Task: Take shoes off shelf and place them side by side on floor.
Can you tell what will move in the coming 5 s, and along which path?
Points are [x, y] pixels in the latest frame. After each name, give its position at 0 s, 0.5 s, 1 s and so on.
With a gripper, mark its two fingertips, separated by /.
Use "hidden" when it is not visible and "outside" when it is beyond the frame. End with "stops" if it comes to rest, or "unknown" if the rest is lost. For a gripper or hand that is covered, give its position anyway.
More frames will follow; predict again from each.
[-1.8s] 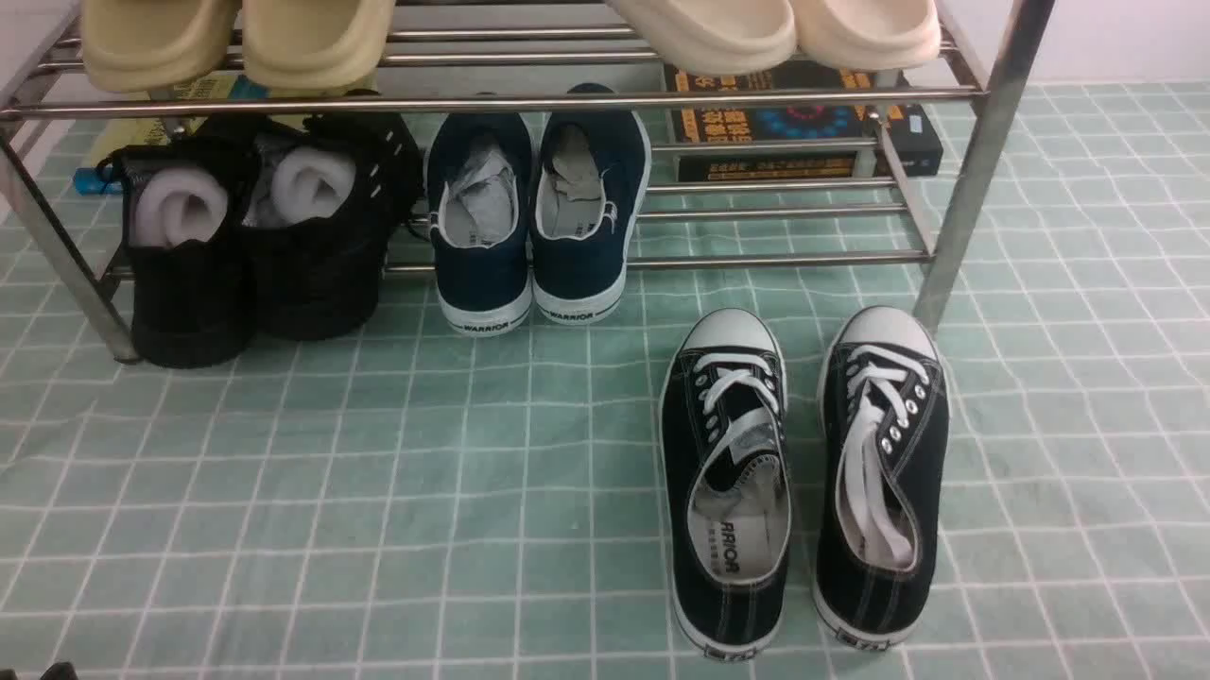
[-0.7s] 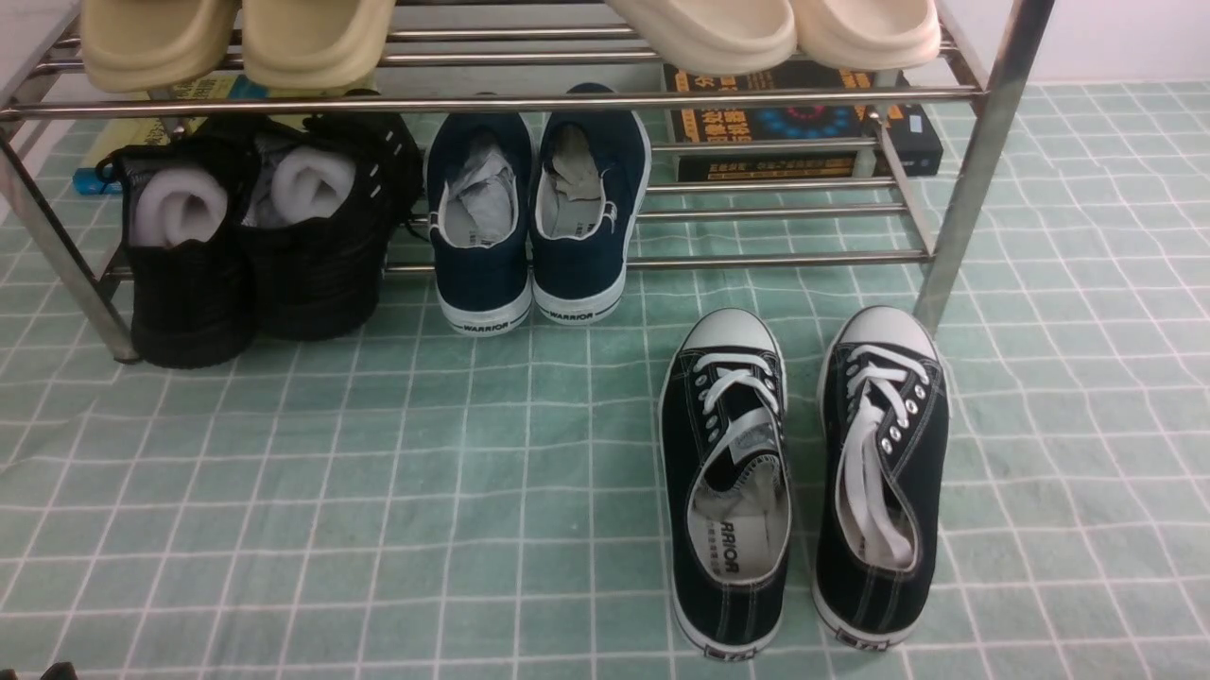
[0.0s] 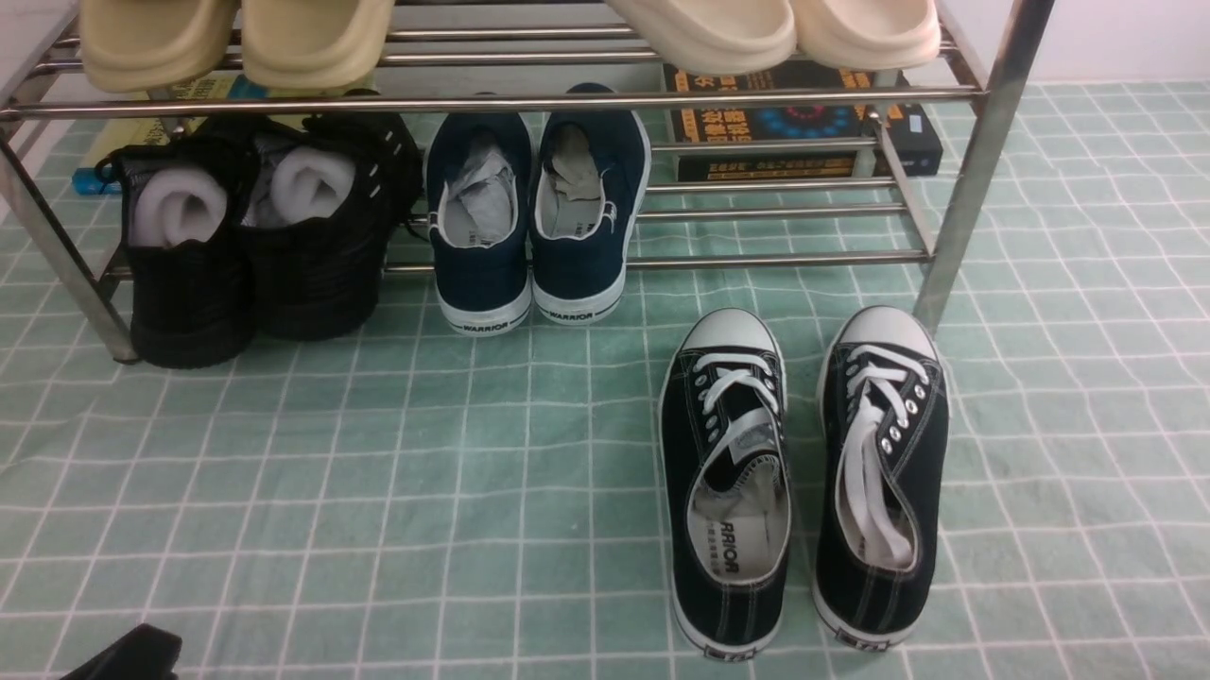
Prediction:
navy slip-on shoe: [482, 215] [482, 215] [482, 215] [482, 215] [482, 215] [481, 214] [458, 185] [408, 208] [373, 424] [382, 481] [401, 517]
pale yellow slipper: [318, 26] [318, 26] [318, 26] [318, 26] [318, 26] [318, 26] hidden [427, 98] [575, 98] [607, 119] [605, 132]
robot's left gripper: outside/[154, 650] [36, 468]/[36, 468] [270, 389]/[277, 387] [396, 245]/[446, 236] [421, 223]/[471, 210] [441, 239]/[448, 238] [422, 179]/[429, 177] [346, 123]/[355, 121] [283, 421]/[292, 419] [324, 497]/[330, 494] [314, 538]/[365, 512]
robot's right gripper: outside outside outside outside outside outside outside outside outside outside [1143, 511]/[1177, 505]

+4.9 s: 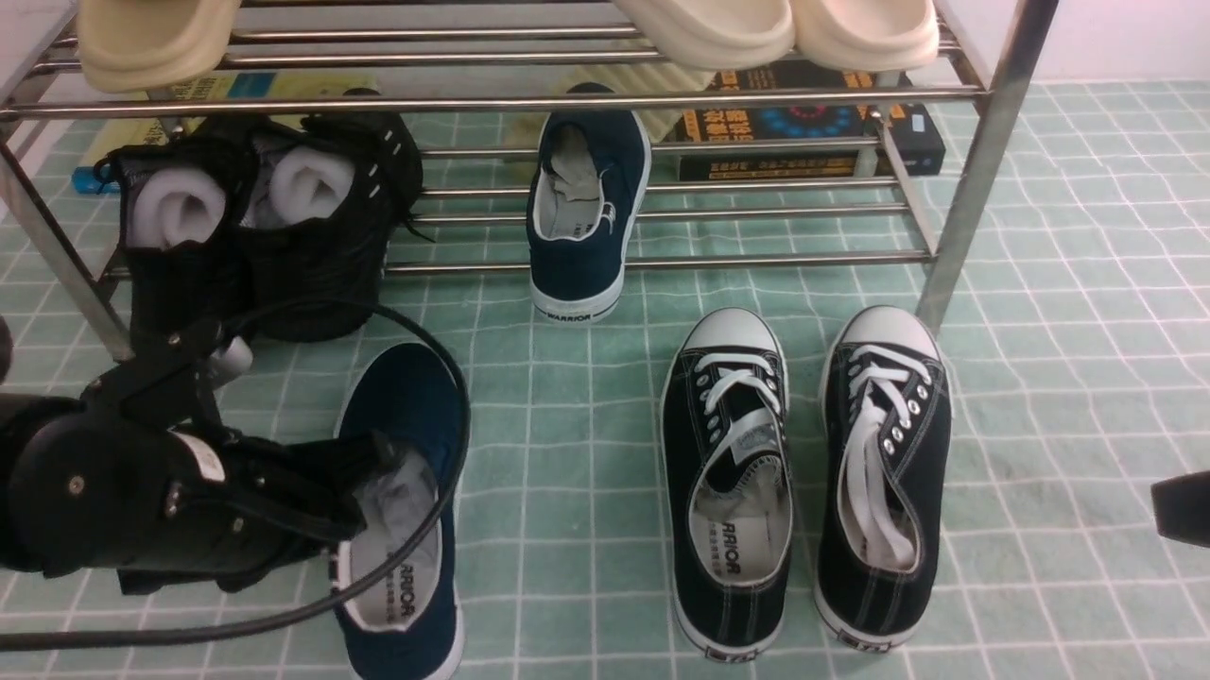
navy slip-on shoe: [586, 204] [586, 204] [586, 204] [588, 203] [597, 199] [591, 203] [556, 210] [583, 287] [645, 415] [613, 446] [582, 468]
robot's left gripper: [322, 533]/[360, 514] [210, 432]/[254, 426] outside [70, 503]/[73, 502] [76, 498]/[80, 496] [79, 503]/[85, 501] [78, 502]/[86, 500] [77, 505]/[87, 502] [85, 492]/[96, 488] [99, 479]/[112, 474] [106, 472]/[121, 465]
robot's right gripper: [1162, 513]/[1188, 510] [1096, 387]/[1128, 381] [675, 333]/[732, 314] [465, 268]/[523, 250] [492, 259]/[547, 243] [522, 218]/[575, 198] [552, 250]/[557, 248] [517, 281]/[522, 279] [625, 470]/[630, 467] [573, 457]/[580, 456] [505, 506]/[520, 504]

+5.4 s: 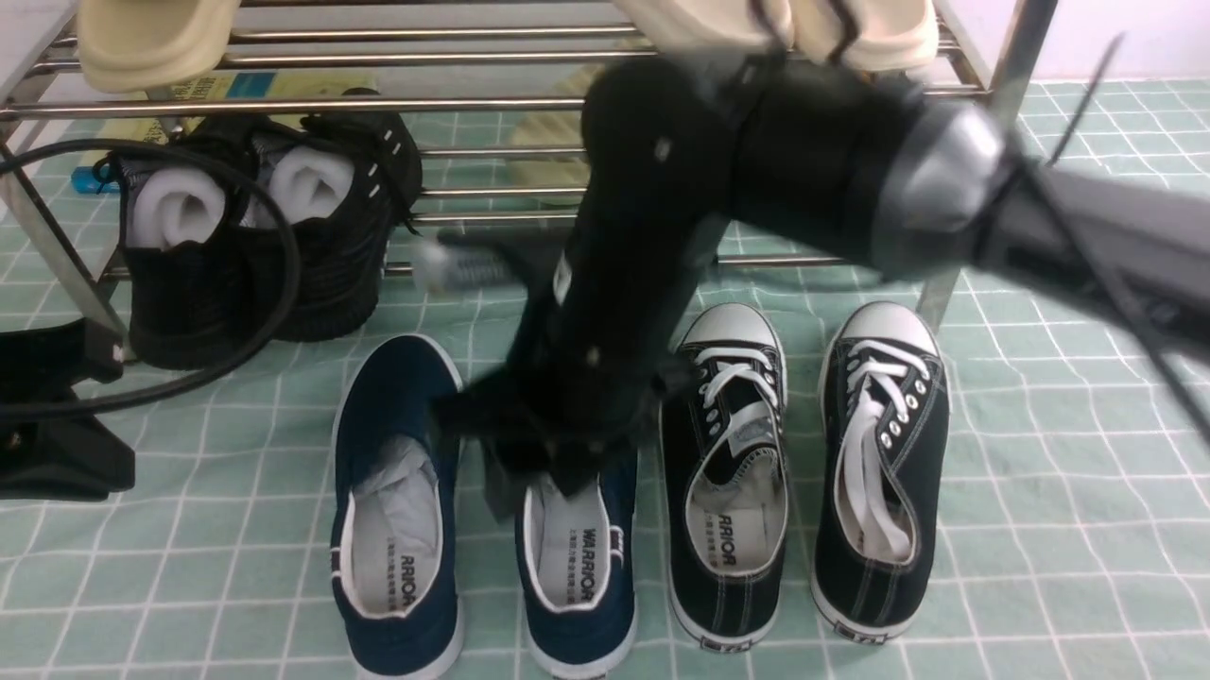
robot's left gripper: [106, 478]/[123, 470] [104, 488]/[123, 480] [103, 484]/[123, 475] [76, 496]/[100, 488] [28, 518]/[55, 511] [24, 516]/[53, 509] [49, 525]/[78, 515] [137, 547]/[141, 547] [61, 479]/[61, 479] [148, 563]/[151, 564] [112, 627]/[117, 628]
robot's right gripper: [489, 505]/[553, 488] [741, 220]/[757, 212] [1084, 399]/[1085, 398] [1049, 445]/[1051, 443] [1053, 446]/[1055, 443] outside outside outside stops

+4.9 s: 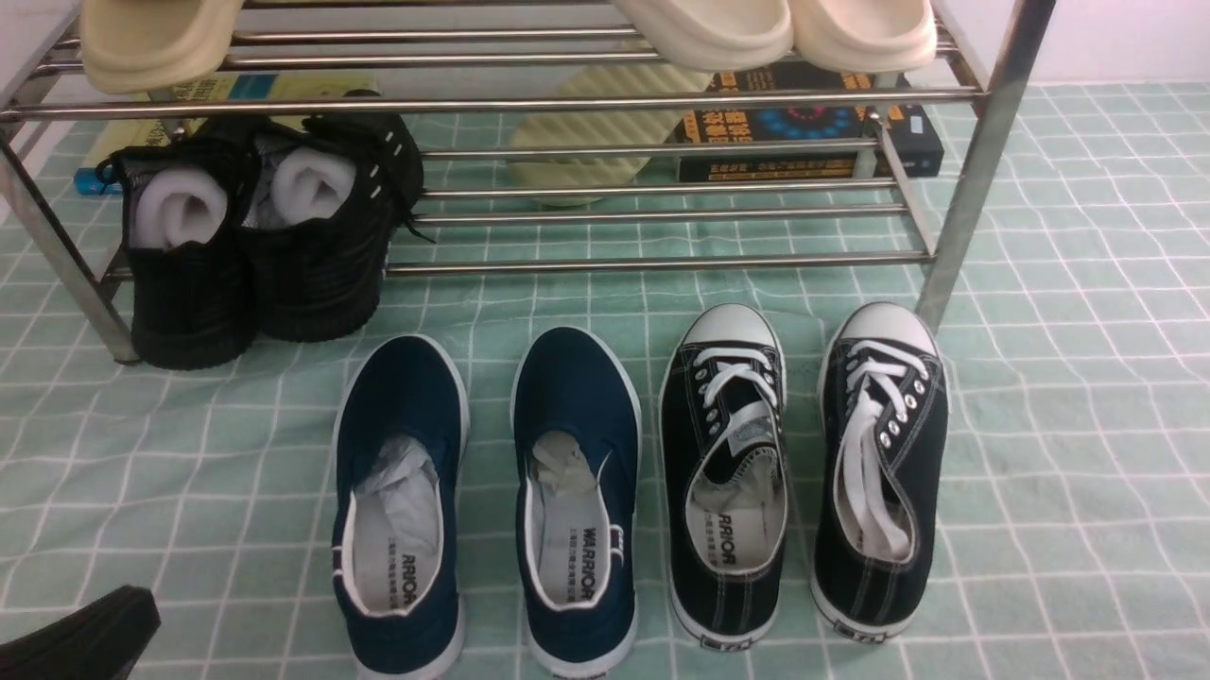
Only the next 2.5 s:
robot's left gripper: [133, 613]/[137, 614] outside outside outside outside outside

